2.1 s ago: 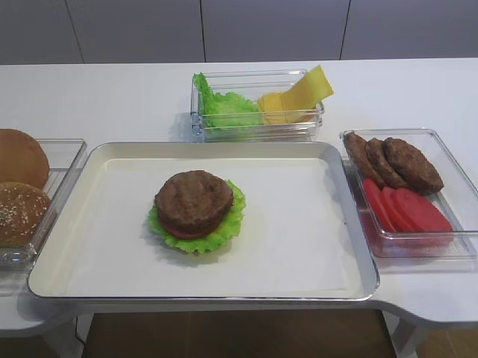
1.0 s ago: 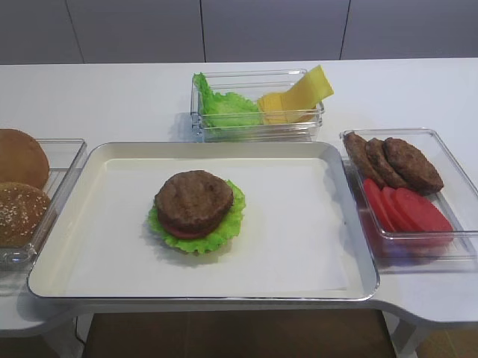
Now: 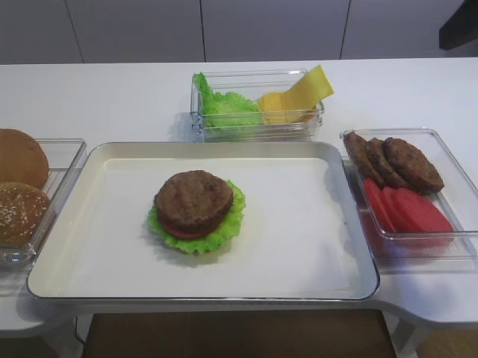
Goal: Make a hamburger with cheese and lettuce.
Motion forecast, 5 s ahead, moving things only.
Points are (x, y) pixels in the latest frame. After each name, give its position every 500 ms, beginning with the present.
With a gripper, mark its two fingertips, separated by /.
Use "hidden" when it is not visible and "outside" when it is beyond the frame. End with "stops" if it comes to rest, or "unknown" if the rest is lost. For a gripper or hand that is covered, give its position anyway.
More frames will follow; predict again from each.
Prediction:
robot's right gripper: (444, 38)/outside (400, 34)/(433, 43) (366, 25)/(395, 36) (343, 36)/(367, 47) (331, 47)/(354, 58) (310, 70)/(333, 80) (312, 75)/(335, 84) (312, 77)/(333, 86) (314, 79)/(331, 86) (316, 80)/(328, 85) (319, 81)/(326, 83)

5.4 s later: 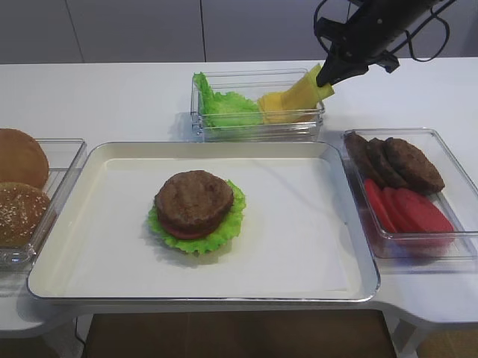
yellow cheese slice: (307, 93) (310, 84) (314, 68) (309, 44) (281, 35) (270, 41) (222, 73) (183, 115) (181, 155) (175, 173) (176, 185)
robot's right gripper: (322, 82)/(324, 83) (322, 71)/(324, 71) (320, 55)/(322, 56) (310, 29)/(312, 30) (276, 13)/(277, 14) (271, 17)/(272, 18) (212, 45)/(214, 46) (185, 101)/(188, 101) (180, 127)/(182, 127) (169, 155)/(171, 156) (171, 170)/(173, 170)

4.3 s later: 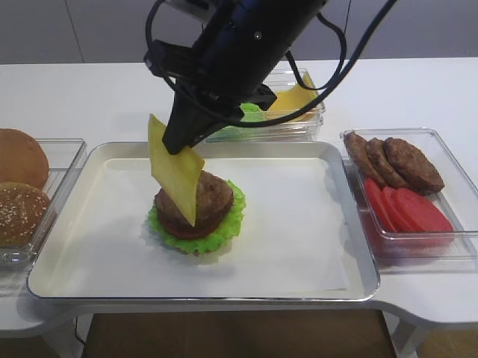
yellow cheese slice: (175, 169) (176, 181) (177, 191) (183, 189) (191, 188) (192, 188) (196, 191) (199, 194) stops
robot's right gripper: (171, 146)/(173, 147) (170, 166)/(172, 166) (174, 171)/(176, 171) (187, 165)/(189, 165) (201, 164)/(203, 164) (201, 166)/(204, 166) (196, 167)/(216, 163) (207, 166)/(241, 157) (244, 137)/(279, 124) (273, 109)/(311, 92) (352, 96)/(403, 79)

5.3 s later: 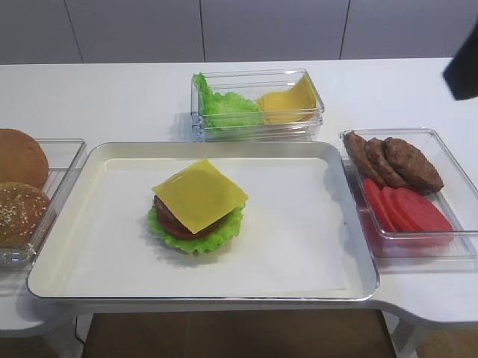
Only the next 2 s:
robot's right gripper: (458, 83)/outside outside stops

